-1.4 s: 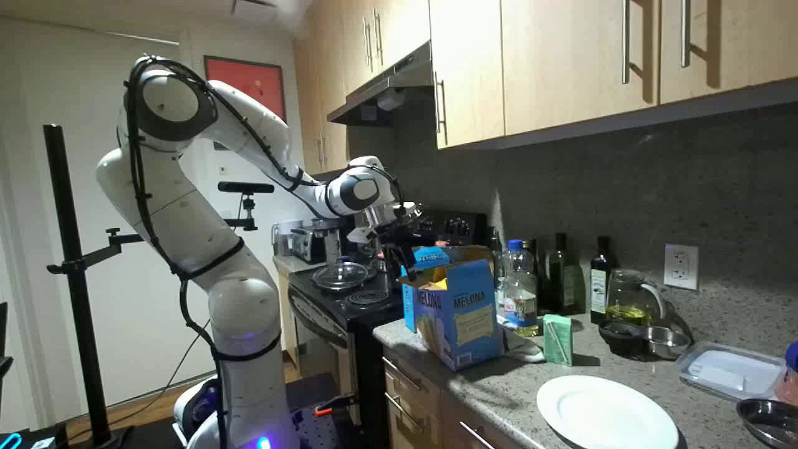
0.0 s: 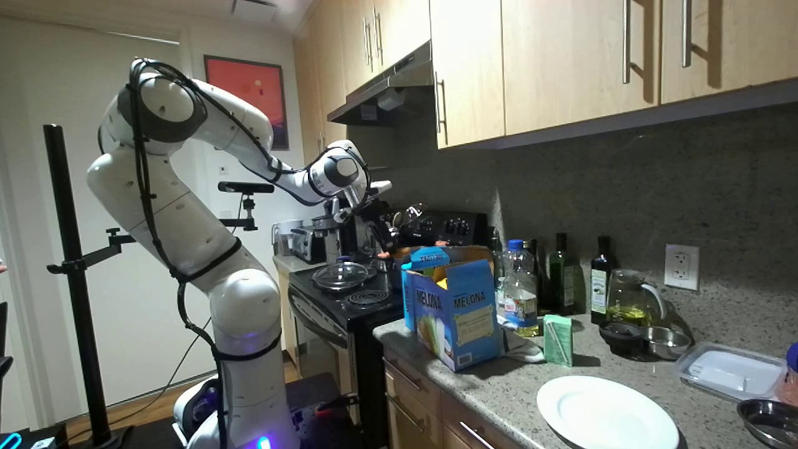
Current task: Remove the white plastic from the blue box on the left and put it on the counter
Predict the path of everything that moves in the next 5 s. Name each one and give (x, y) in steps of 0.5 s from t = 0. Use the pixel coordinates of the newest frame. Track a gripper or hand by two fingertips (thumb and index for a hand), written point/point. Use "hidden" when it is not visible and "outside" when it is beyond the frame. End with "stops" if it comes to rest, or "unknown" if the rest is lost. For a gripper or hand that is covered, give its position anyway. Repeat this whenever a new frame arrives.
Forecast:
human hand: (0, 263)/(5, 268) outside outside outside (1, 301)/(17, 307) outside outside outside (4, 308)/(29, 313) (9, 309)/(43, 312) (22, 311)/(63, 314)
gripper: (395, 253)/(388, 250) (394, 252)/(387, 249) (394, 253)/(396, 247) (395, 253)/(397, 246) (390, 252)/(398, 243) (399, 249)/(409, 240) (392, 251)/(402, 242) (379, 255)/(395, 245) (382, 261)/(403, 252) (384, 261)/(404, 252) (396, 256)/(418, 246)

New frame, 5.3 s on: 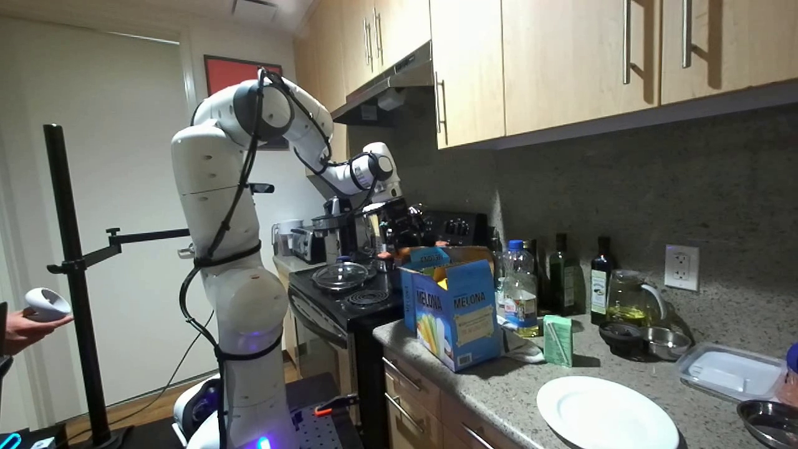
human hand: (32, 312)/(72, 318) outside outside outside (0, 339)/(11, 347) (4, 341)/(25, 349) (2, 350)/(19, 361) (1, 359)/(14, 372) outside outside outside
gripper: (399, 253)/(421, 244) (403, 255)/(425, 246) (401, 259)/(423, 251) (405, 262)/(429, 255) (409, 262)/(433, 255) (412, 265)/(434, 259) (416, 264)/(435, 257) (415, 270)/(435, 264) (421, 274)/(434, 271) (430, 275)/(431, 275) (428, 268)/(430, 268)

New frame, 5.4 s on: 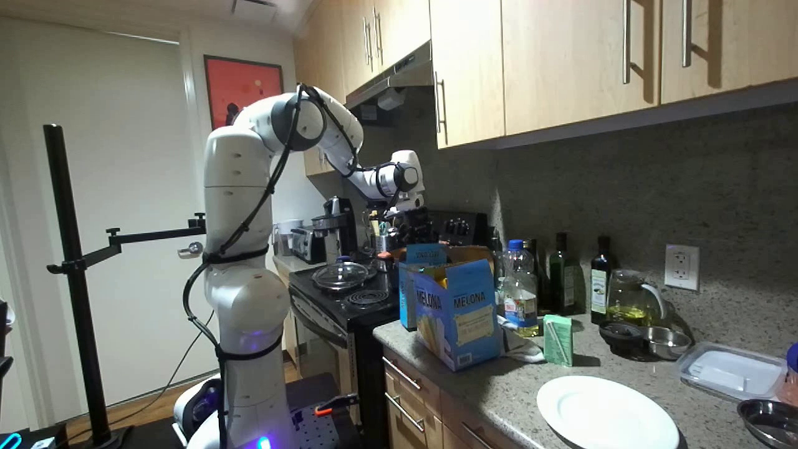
white plastic wrapper: hidden hidden hidden (426, 242) (425, 234) (424, 226) (420, 223) (415, 223) (412, 226) (415, 236) (417, 246)
human hand: outside outside outside (0, 271)/(16, 273) (0, 259)/(16, 261) (0, 239)/(17, 239) (0, 237)/(21, 237) (1, 245)/(27, 246) (1, 258)/(29, 260) (1, 281)/(20, 284) (0, 304)/(11, 309)
gripper: (426, 260)/(427, 259) (426, 254)/(428, 254) (428, 245)/(429, 245) (425, 229)/(426, 228) (424, 214)/(425, 213) (421, 203)/(422, 202) (413, 191)/(414, 190) (408, 192)/(409, 191) (407, 203)/(408, 202) (408, 214)/(409, 213) (414, 232)/(415, 231)

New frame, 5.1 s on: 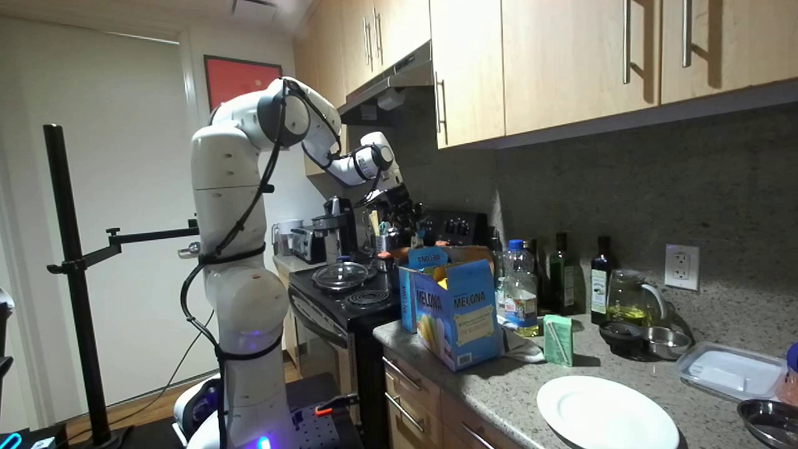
human hand: (0, 307)/(10, 312) outside outside outside (1, 334)/(15, 341) (3, 342)/(22, 350) (8, 336)/(26, 349) (13, 330)/(30, 348) (23, 326)/(43, 344) (30, 326)/(51, 342) (11, 347)/(29, 364)
gripper: (414, 234)/(415, 233) (416, 246)/(417, 245) (416, 258)/(417, 258) (415, 259)/(417, 258) (413, 260)/(414, 259) (414, 263)/(415, 262) (415, 261)/(417, 260) (416, 256)/(418, 256) (421, 263)/(422, 263) (426, 258)/(427, 258) (430, 258)/(431, 258)

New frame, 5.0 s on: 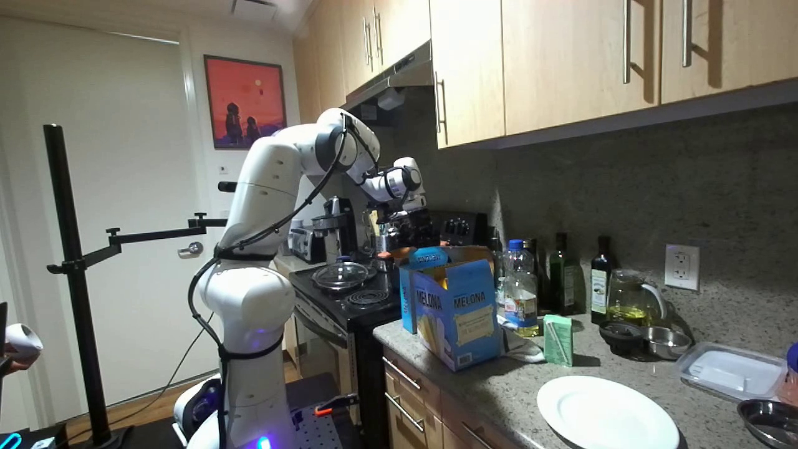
gripper: (430, 258)/(431, 258) (433, 266)/(435, 265) (430, 269)/(431, 269) (424, 275)/(425, 275) (407, 285)/(408, 284) (393, 305)/(394, 305) (388, 311)/(397, 309) (385, 286)/(405, 280) (379, 264)/(401, 255) stops

